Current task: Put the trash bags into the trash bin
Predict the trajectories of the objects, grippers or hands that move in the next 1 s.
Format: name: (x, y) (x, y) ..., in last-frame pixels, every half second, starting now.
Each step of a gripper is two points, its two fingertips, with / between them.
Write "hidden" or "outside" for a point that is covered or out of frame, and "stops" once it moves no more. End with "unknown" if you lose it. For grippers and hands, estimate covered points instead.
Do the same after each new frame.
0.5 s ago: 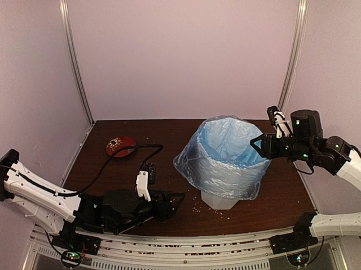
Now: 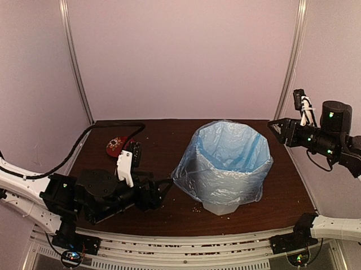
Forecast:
left gripper: (173, 181)/(153, 174) (125, 143)/(101, 139) (127, 146)/(113, 146)
right gripper: (267, 124)/(271, 122) (283, 132)/(287, 132) (280, 129)/(283, 129)

